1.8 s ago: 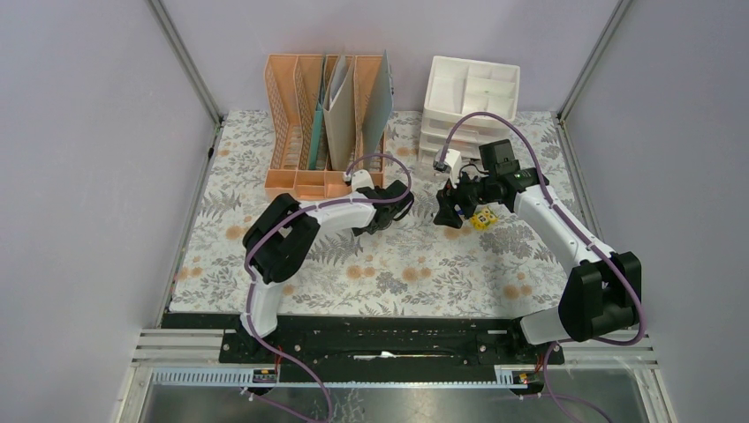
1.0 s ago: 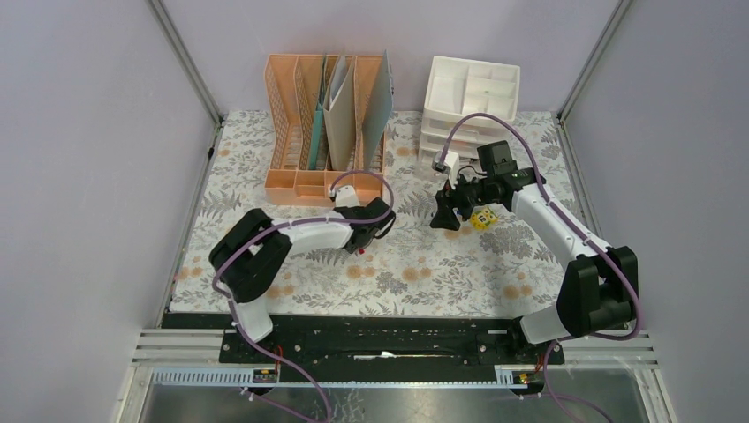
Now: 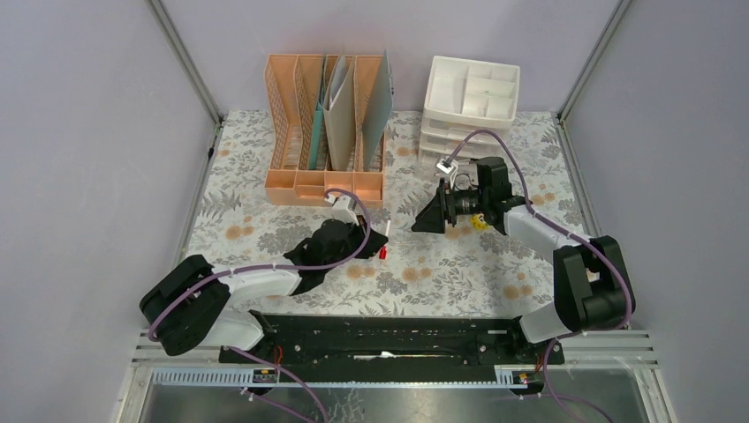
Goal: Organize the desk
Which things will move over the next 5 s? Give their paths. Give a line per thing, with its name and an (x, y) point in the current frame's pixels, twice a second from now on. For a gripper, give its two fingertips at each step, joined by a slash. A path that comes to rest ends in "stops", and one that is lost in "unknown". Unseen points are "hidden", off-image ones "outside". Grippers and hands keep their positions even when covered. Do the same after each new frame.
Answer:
white marker with red cap: (385, 240) (403, 237) (407, 240) (410, 235) (416, 211) (447, 174) hidden hidden hidden hidden hidden
robot's left gripper: (387, 237)/(387, 237) (405, 235)/(405, 235) (408, 237)/(408, 237) (407, 238)/(410, 238) (379, 227)/(402, 232) (349, 227)/(375, 229) (341, 230)/(367, 231) stops
robot's right gripper: (412, 227)/(416, 218) (407, 220)/(411, 217) (404, 222)/(405, 222) (403, 223)/(403, 223) (409, 206)/(409, 206) (432, 135)/(432, 135) (447, 137)/(447, 137) (452, 158)/(458, 145) (435, 178)/(446, 157) (432, 206)/(440, 184) (437, 213)/(441, 189)

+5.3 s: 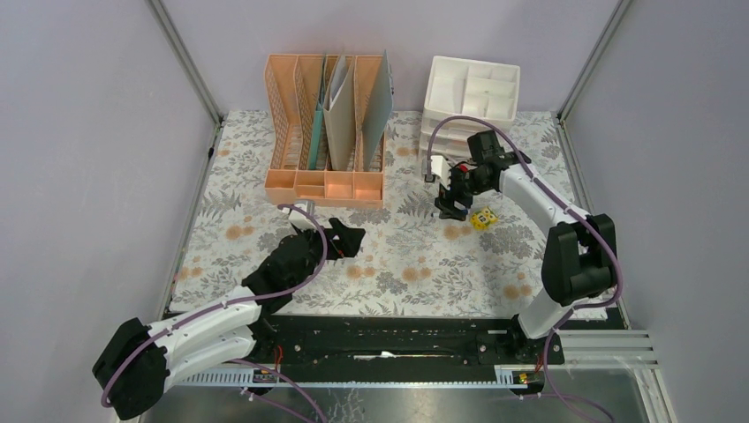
robot's left gripper: (337, 229)/(363, 229) (335, 228)/(361, 228) (334, 228)/(360, 227) (333, 227)/(358, 227) (333, 228)/(358, 227) (333, 229)/(358, 228) (331, 230)/(356, 229) (330, 230)/(355, 229) (329, 230)/(354, 229) (326, 224)/(353, 223) (309, 201)/(338, 196)
robot's right gripper: (440, 217)/(442, 193) (445, 220)/(443, 195) (446, 218)/(442, 195) (450, 217)/(448, 206) (449, 213)/(449, 213) (447, 200)/(447, 200) (456, 164)/(456, 164) (458, 164)/(461, 151) (446, 177)/(451, 161) (441, 195)/(442, 192) (449, 190)/(449, 190)

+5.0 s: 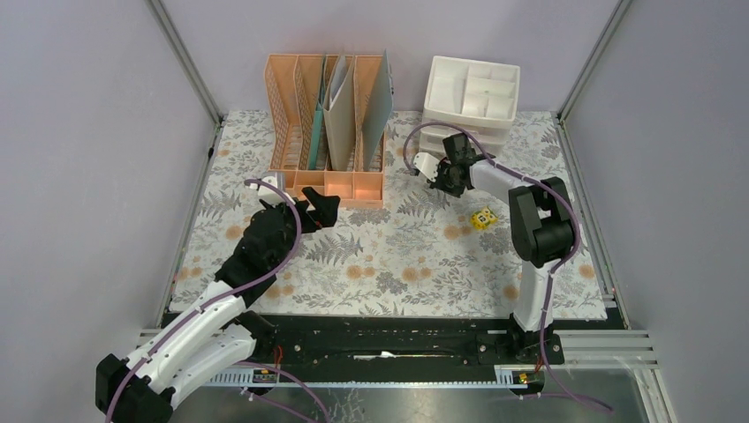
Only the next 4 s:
robot's left gripper: (308, 201)/(337, 196) (306, 203)/(335, 198) (305, 203)/(334, 198) (300, 186)/(328, 178) (284, 169)/(312, 163) (302, 166)/(325, 169) (309, 172)/(328, 175) (318, 178)/(342, 183) (296, 172)/(328, 174)
robot's right gripper: (449, 190)/(449, 190) (455, 159)/(455, 159) (451, 170)/(451, 170) (454, 168)/(455, 167) (469, 182)/(488, 162) (466, 177)/(482, 170) (466, 175)/(477, 168) (472, 158)/(490, 150) (496, 145)/(528, 143)

